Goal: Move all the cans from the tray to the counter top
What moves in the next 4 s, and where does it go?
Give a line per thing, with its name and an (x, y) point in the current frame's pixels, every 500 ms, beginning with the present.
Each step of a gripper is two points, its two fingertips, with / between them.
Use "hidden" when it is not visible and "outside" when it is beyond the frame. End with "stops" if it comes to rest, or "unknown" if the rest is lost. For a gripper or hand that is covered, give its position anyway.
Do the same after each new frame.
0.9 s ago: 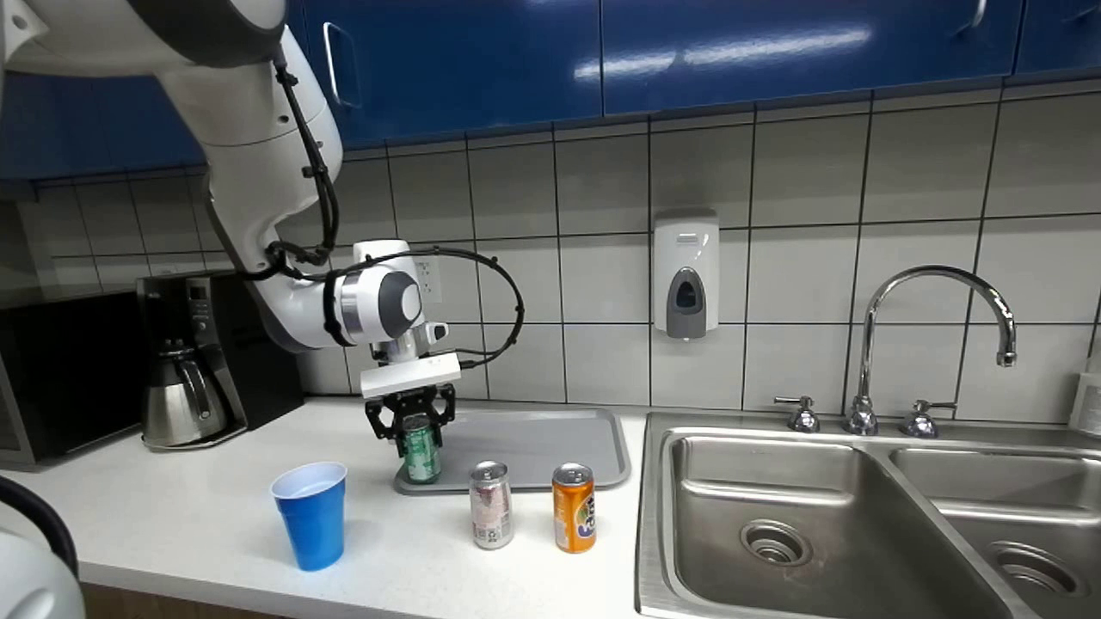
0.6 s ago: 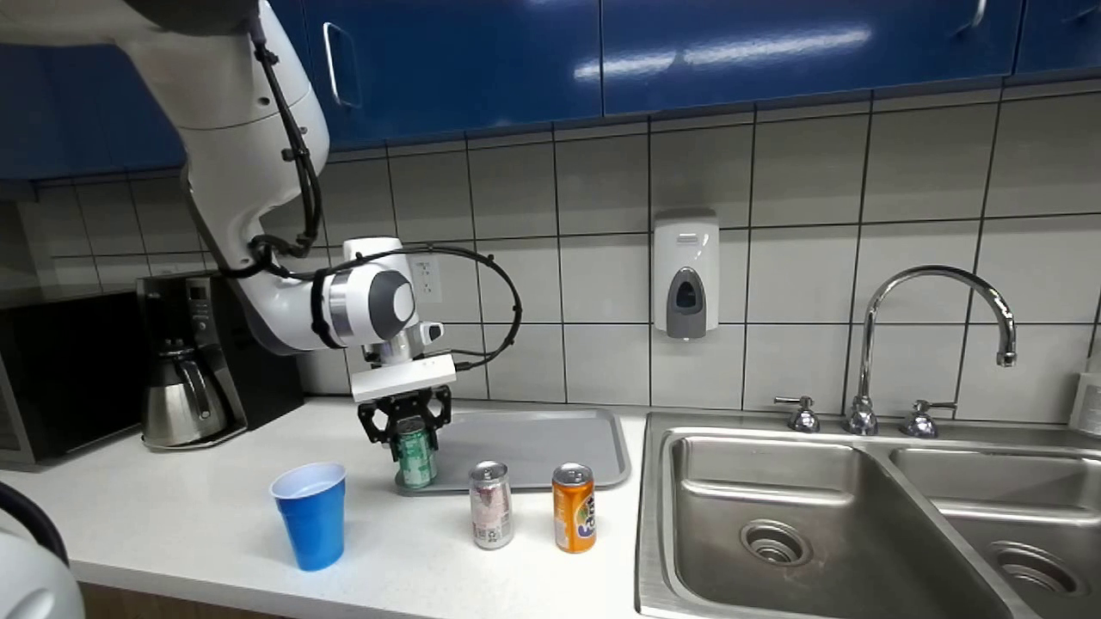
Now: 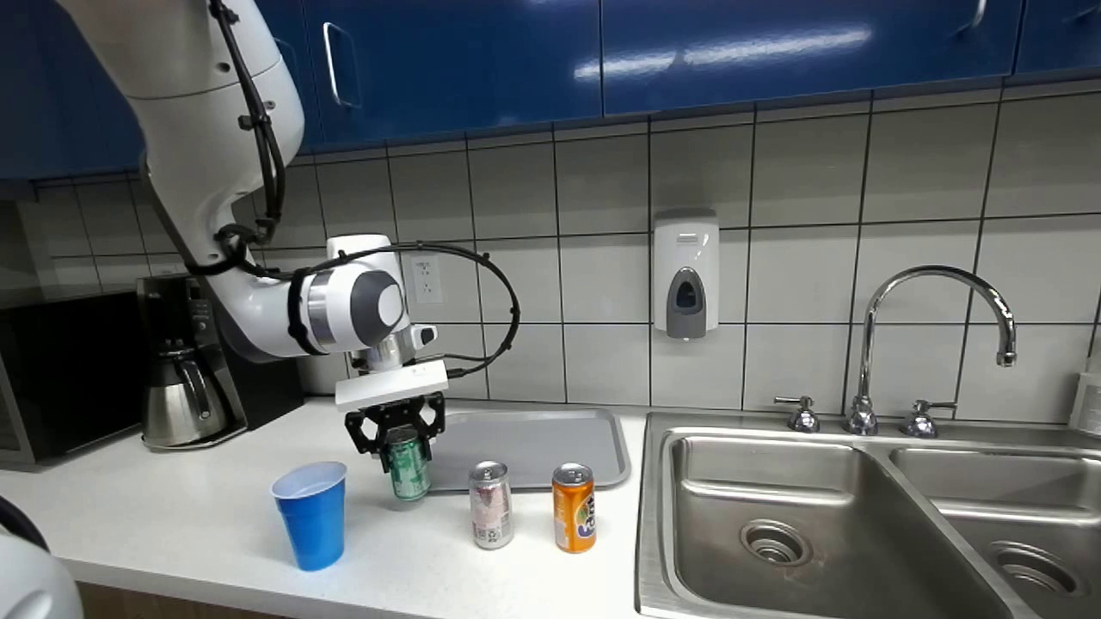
green soda can: (406, 466) (404, 484) (406, 488) stops
gripper: (426, 457)/(389, 469) (424, 474)/(385, 486) (427, 483)/(387, 495) (432, 480)/(382, 495) (436, 473)/(377, 489) (437, 443)/(378, 459) (434, 410)/(377, 428) (422, 387)/(365, 407) (408, 389)/(349, 408)

